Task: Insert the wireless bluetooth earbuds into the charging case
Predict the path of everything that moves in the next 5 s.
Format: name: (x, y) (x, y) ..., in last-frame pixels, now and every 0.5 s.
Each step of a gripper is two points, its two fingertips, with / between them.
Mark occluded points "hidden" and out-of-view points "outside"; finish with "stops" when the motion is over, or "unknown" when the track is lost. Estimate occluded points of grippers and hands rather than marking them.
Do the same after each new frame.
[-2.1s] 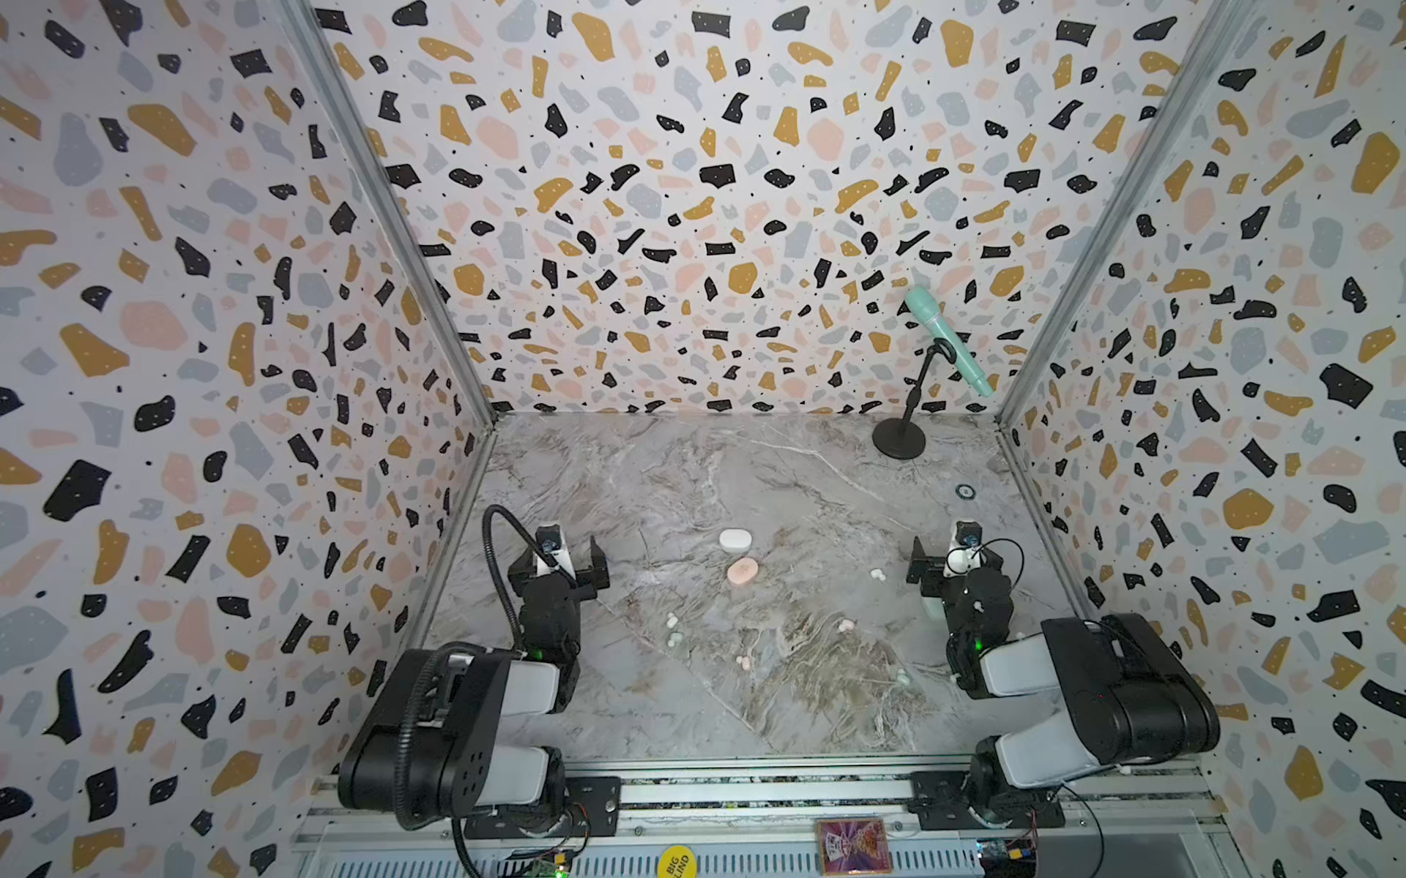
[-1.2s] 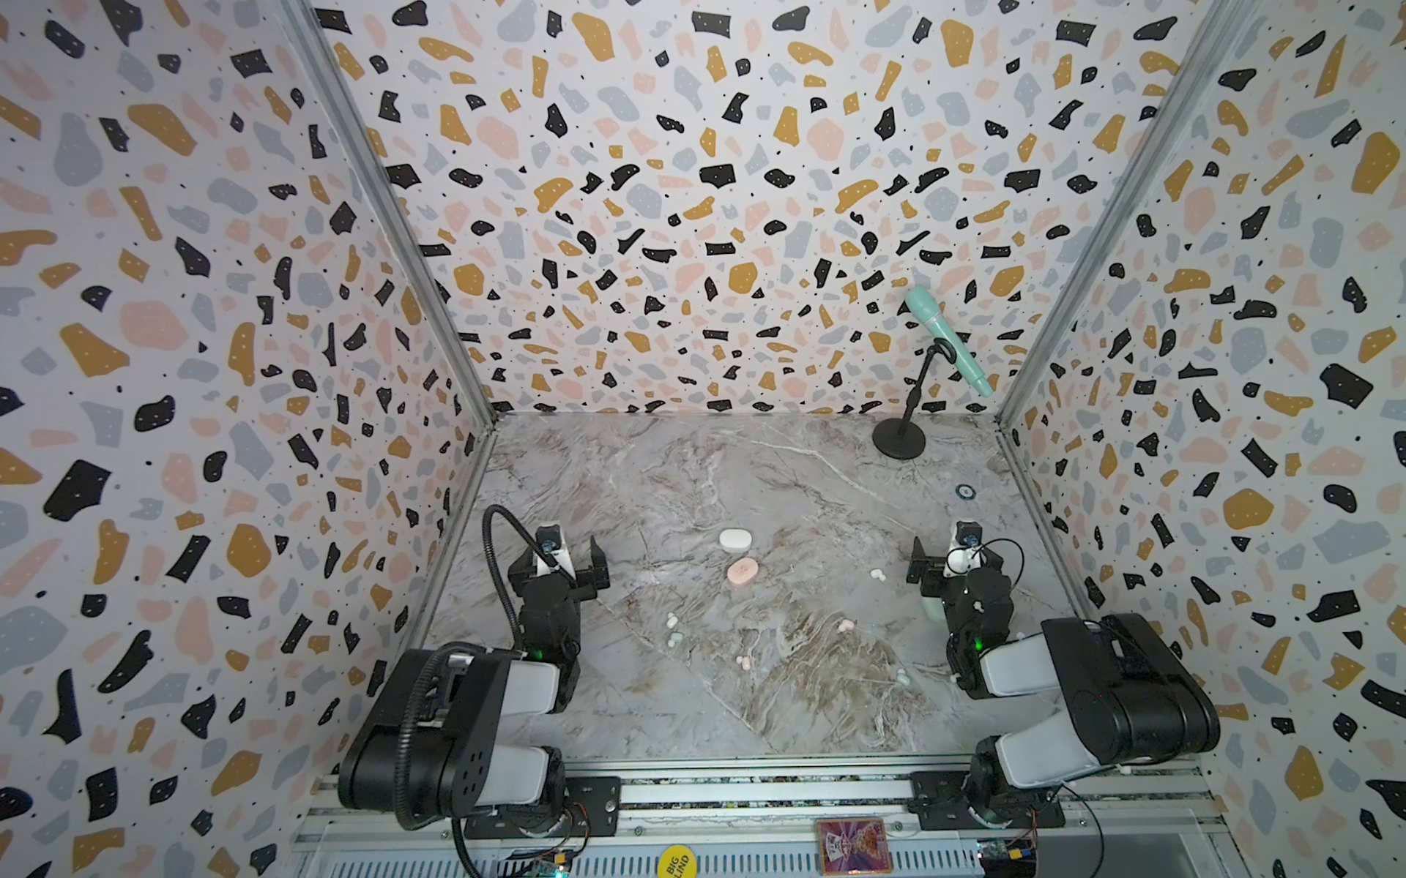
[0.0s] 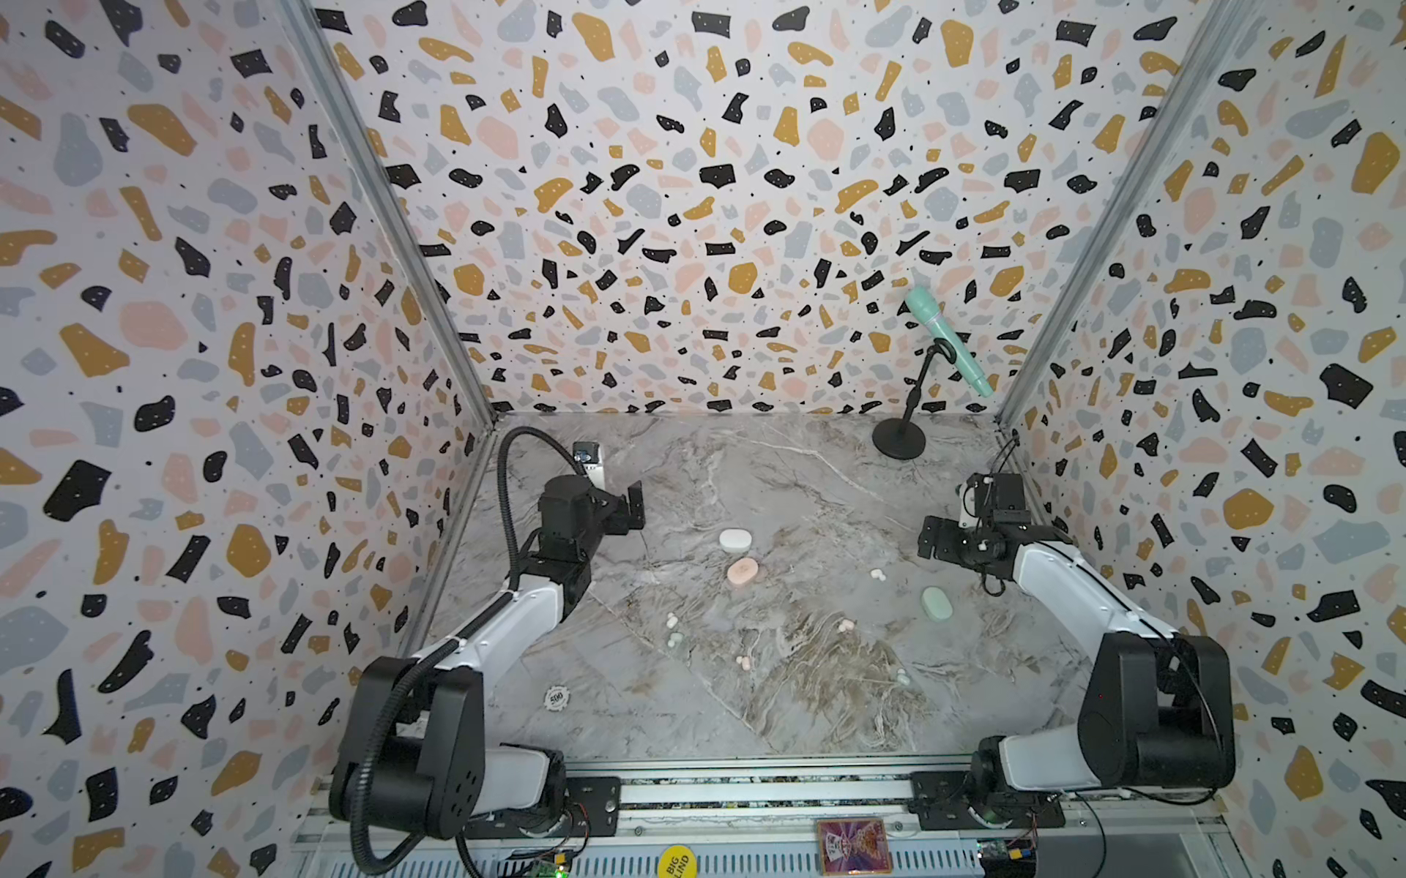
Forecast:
mint green charging case: (936, 604) (933, 605) (931, 607) (929, 611) (928, 617) (926, 617) (922, 616) (918, 614) (916, 613) (893, 590) (855, 581)
robot's left gripper: (583, 484)/(638, 486) (608, 495)/(659, 497) (610, 496)/(661, 499) (610, 495)/(662, 497) (623, 496)/(674, 501) (625, 497)/(676, 502) (626, 497)/(676, 502) (626, 497)/(676, 502) (632, 498)/(681, 504) (708, 524)/(751, 550) (776, 548)/(803, 593)
robot's right gripper: (921, 537)/(969, 550) (916, 564)/(954, 576) (902, 573)/(939, 583) (877, 584)/(914, 591) (904, 584)/(955, 598) (891, 601)/(940, 617) (896, 605)/(942, 617) (900, 607)/(937, 615) (902, 607)/(933, 614) (885, 582)/(915, 589) (831, 565)/(859, 570)

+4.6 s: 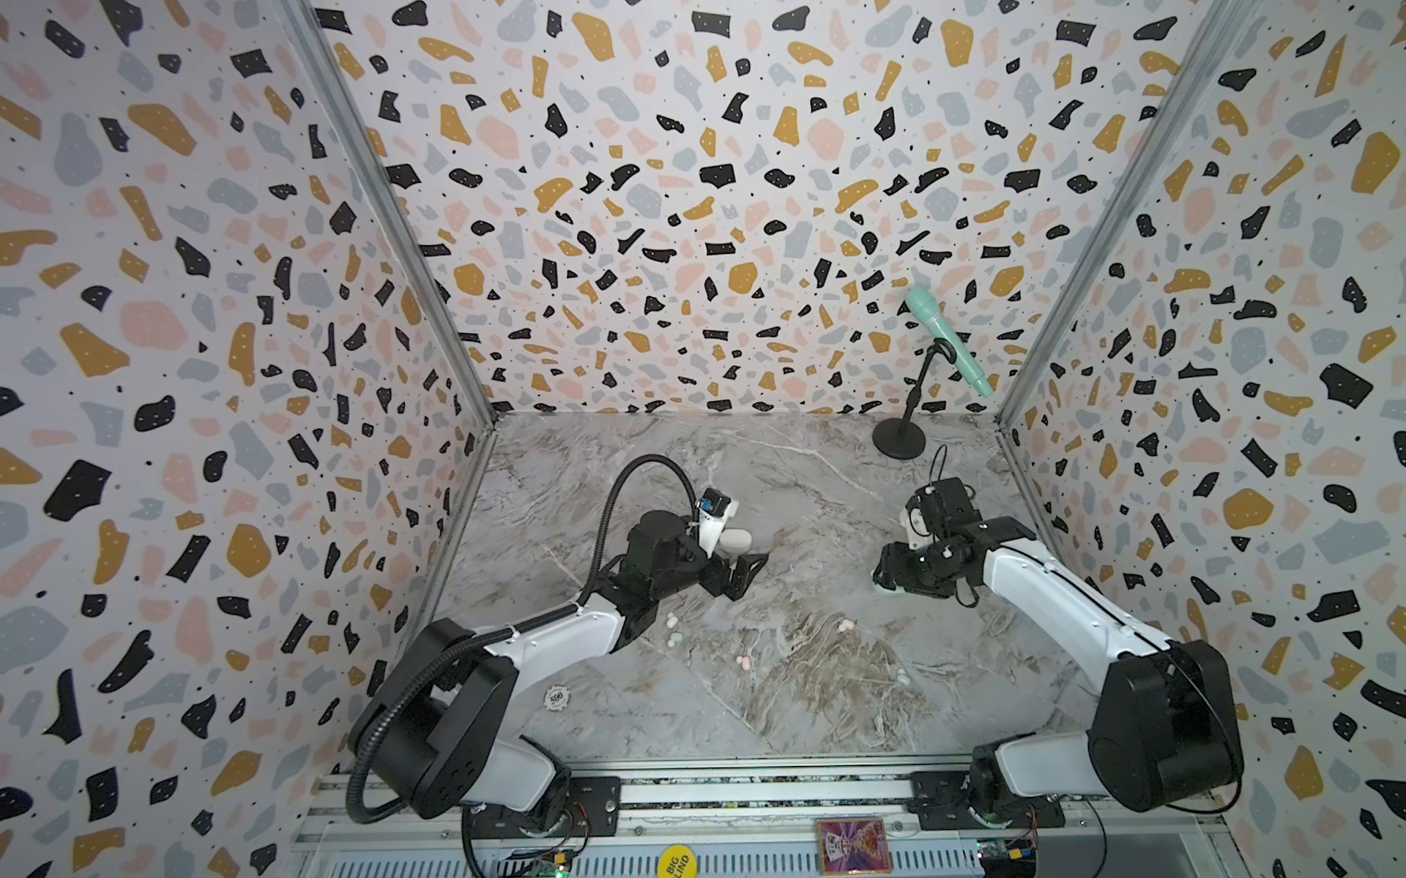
mint green charging case: (887, 584) (847, 580) (814, 577) (808, 576) stops
robot's left gripper: (725, 527)/(764, 558) (784, 552)/(808, 598) (805, 554)/(821, 598) (808, 563)/(819, 598) stops
robot's right gripper: (874, 576)/(904, 582) (823, 561)/(851, 566) (801, 568)/(828, 573) (792, 568)/(819, 573) (790, 564)/(816, 571) (791, 560)/(817, 569) (791, 561)/(816, 570) (791, 561)/(816, 570) (791, 561)/(816, 570) (791, 562)/(815, 572) (796, 549)/(834, 566)

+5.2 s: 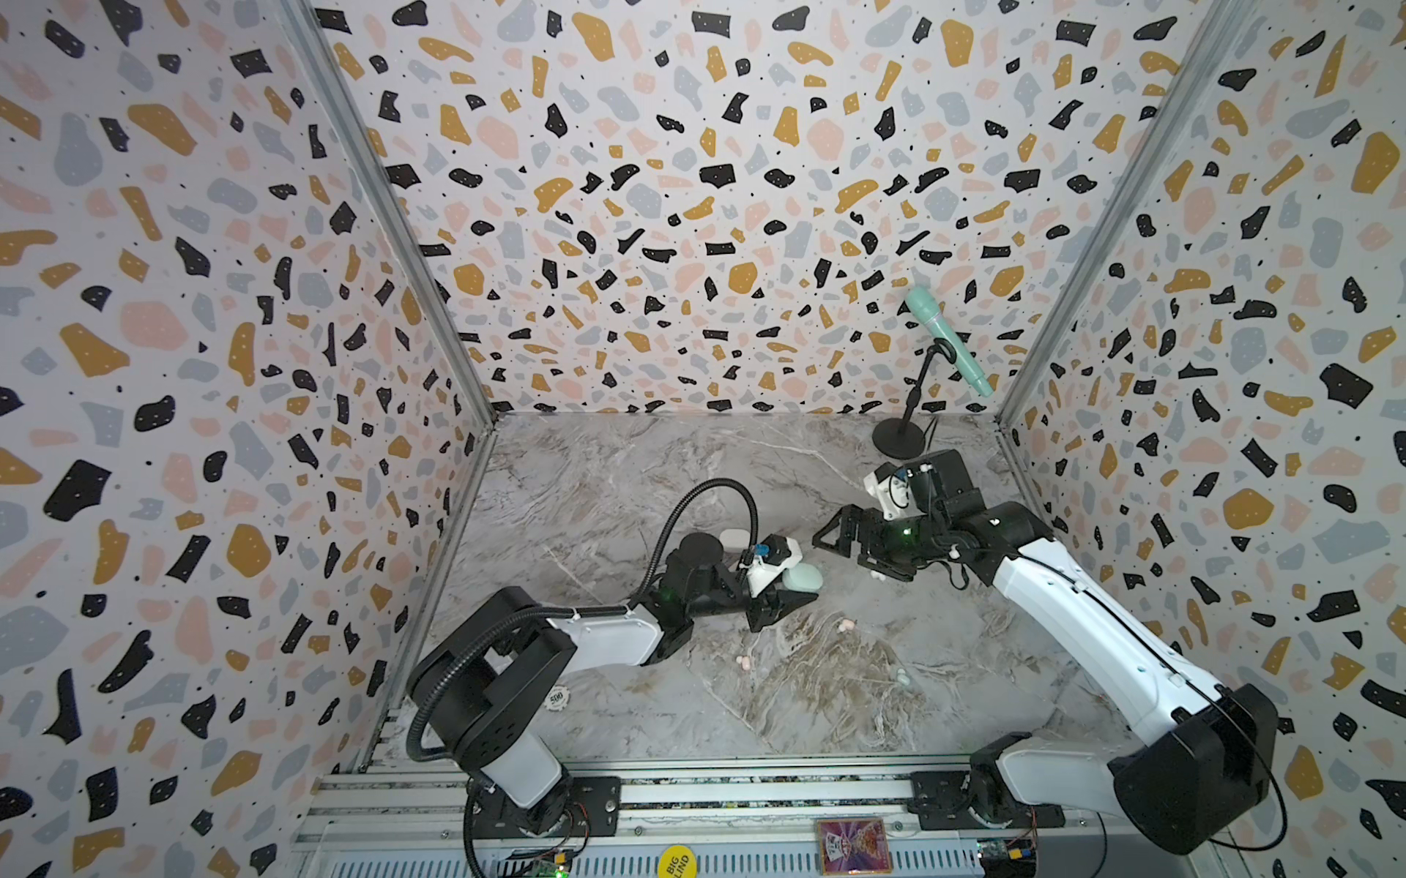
mint green charging case: (802, 577) (795, 566) (792, 570) (789, 573) (789, 573) (787, 569) (789, 569) (789, 564) (776, 549) (764, 525) (760, 520)
robot's left gripper: (809, 575)/(816, 597) (805, 564)/(812, 586) (805, 571)/(810, 591) (804, 574)/(810, 595) (804, 575)/(809, 596) (800, 574)/(806, 594) (801, 577)/(807, 597) (802, 574)/(808, 595) (787, 558)/(794, 578) (774, 533)/(782, 552) (772, 528)/(780, 547)
robot's right gripper: (816, 542)/(855, 560) (820, 546)/(863, 534) (801, 566)/(831, 530) (792, 582)/(817, 540) (793, 592)/(816, 552) (795, 584)/(821, 546) (798, 552)/(829, 519) (798, 548)/(836, 511) (826, 532)/(870, 506) (862, 610)/(907, 626) (877, 647)/(917, 671)

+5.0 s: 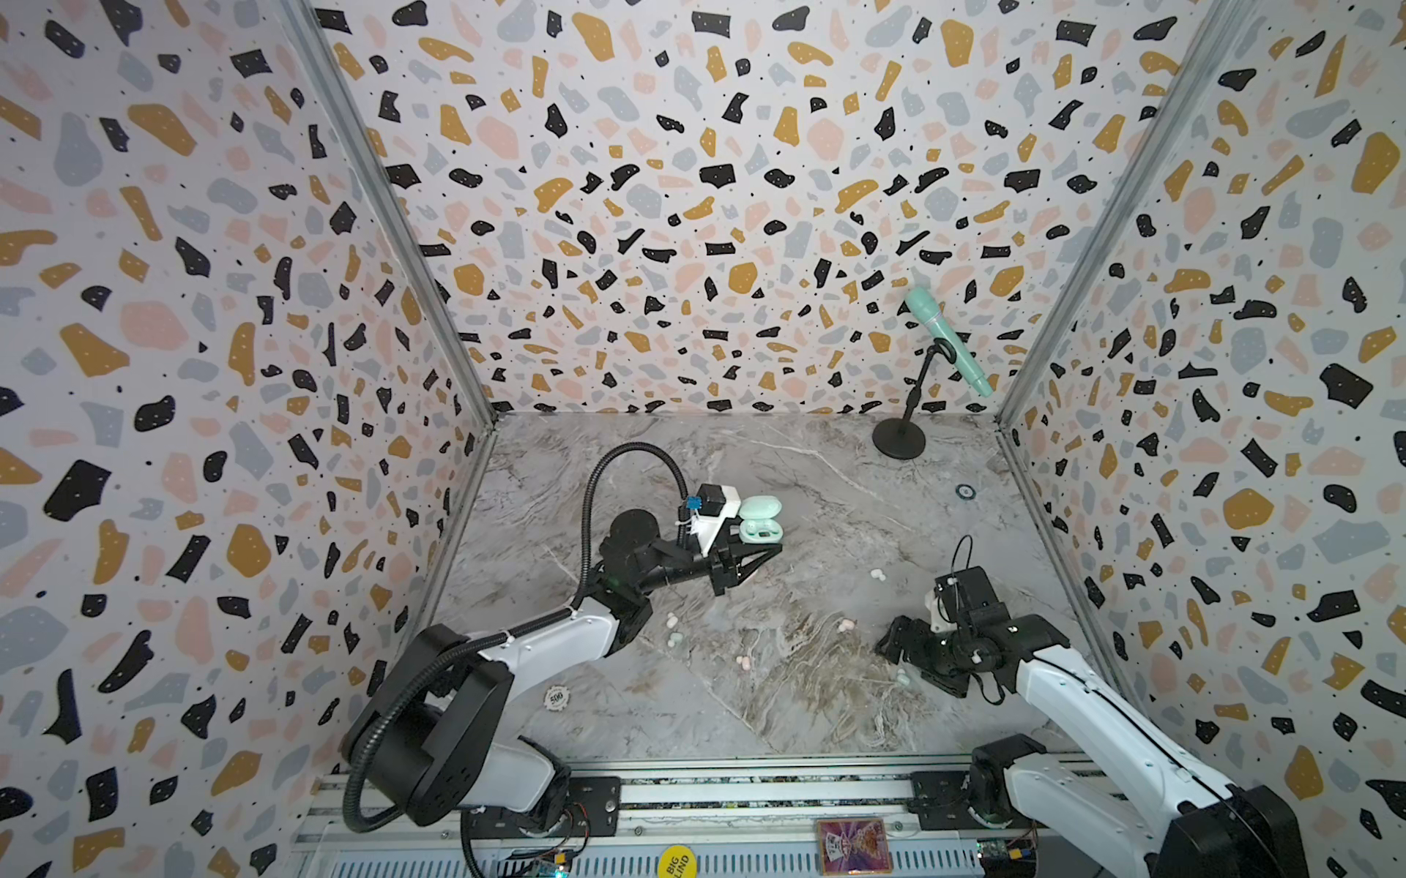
mint green earbud: (903, 678) (903, 678) hidden hidden hidden hidden (850, 667) hidden hidden (826, 661) hidden
robot's right gripper: (877, 647)/(917, 671) (870, 655)/(907, 681) (857, 642)/(891, 668) (855, 633)/(888, 655) (862, 632)/(891, 645) (850, 635)/(870, 642) (824, 657)/(844, 663) (824, 664)/(854, 675) (808, 657)/(838, 671) (790, 633)/(818, 646) (802, 654)/(835, 668)

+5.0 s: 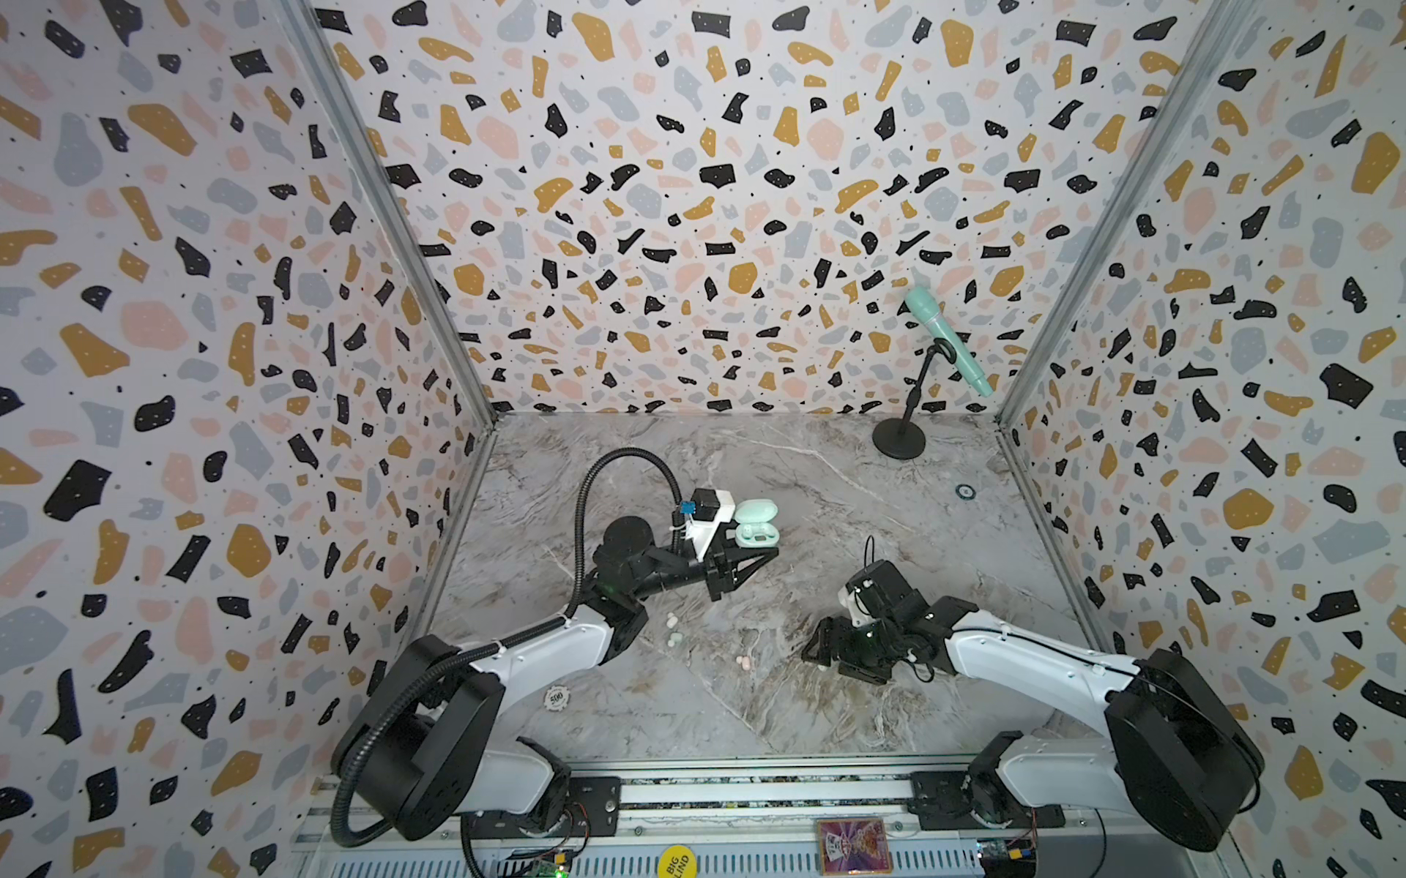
mint green charging case: (756, 525) (756, 525) (756, 525) (754, 523) (746, 525) (734, 530) (730, 533) stops
robot's left gripper: (767, 530)/(776, 550) (767, 530)/(776, 550) (767, 529)/(776, 549) (767, 529)/(776, 549) (756, 532)/(767, 550) (741, 538)/(754, 555) stops
robot's right gripper: (802, 654)/(835, 668) (786, 656)/(818, 670) (778, 645)/(809, 659) (783, 648)/(813, 660) (769, 635)/(799, 646) (774, 626)/(803, 631) (781, 643)/(802, 644) stops

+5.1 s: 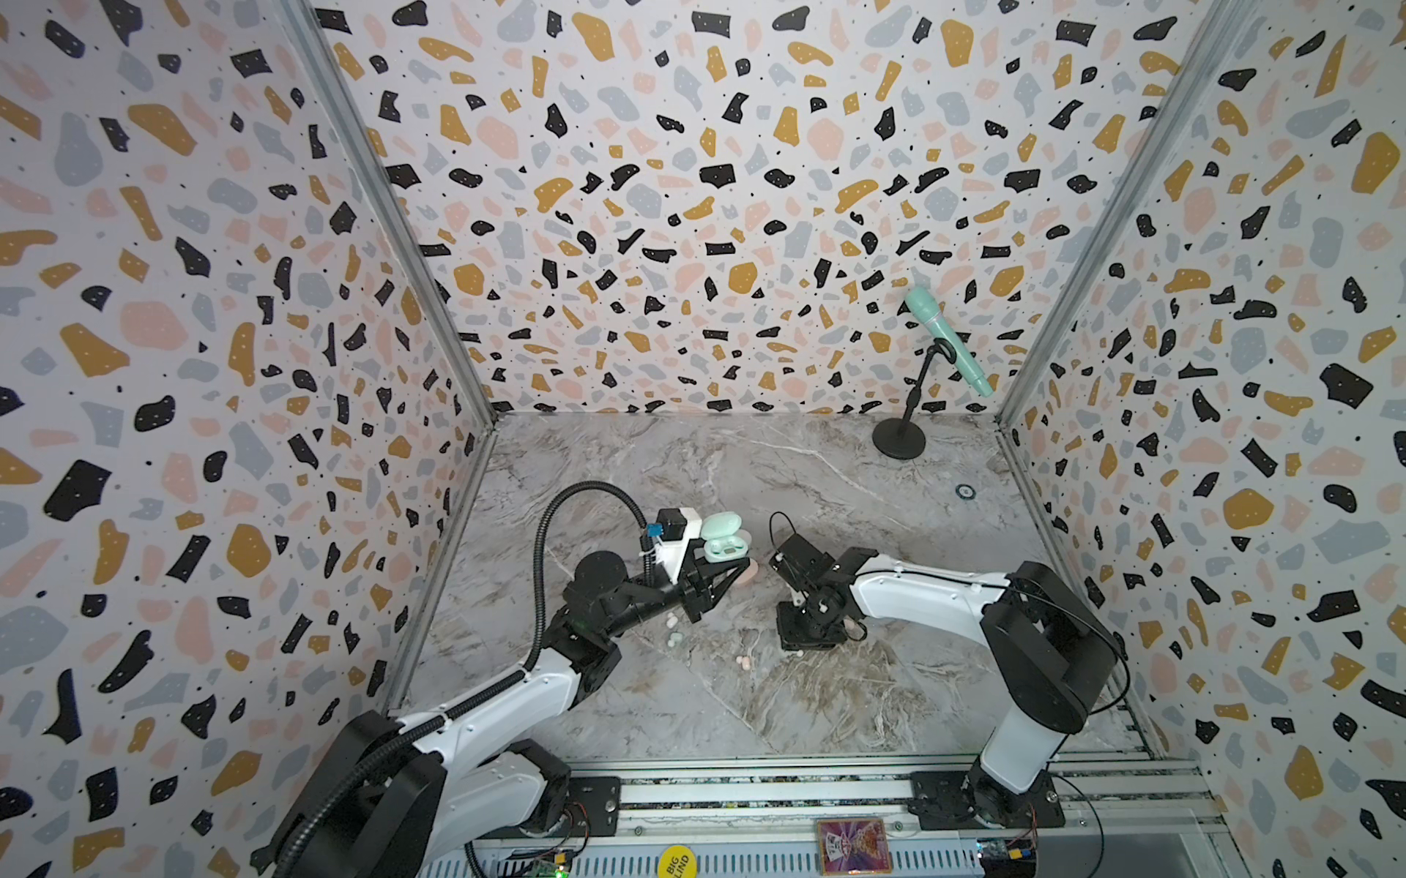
mint green charging case: (725, 538) (725, 538) (725, 538) (725, 538) (741, 533) (757, 532) (775, 534) (792, 535) stops
robot's left gripper: (733, 542)/(746, 559) (733, 542)/(746, 559) (733, 542)/(746, 559) (733, 542)/(746, 559) (741, 545)/(754, 563) (788, 538)/(797, 560) (809, 538)/(817, 561) stops
robot's right gripper: (782, 643)/(799, 643) (787, 640)/(802, 642) (786, 647)/(797, 648) (786, 646)/(792, 647) (785, 618)/(791, 619) (834, 540)/(839, 540) (838, 536)/(841, 535) (811, 547)/(813, 545) stops

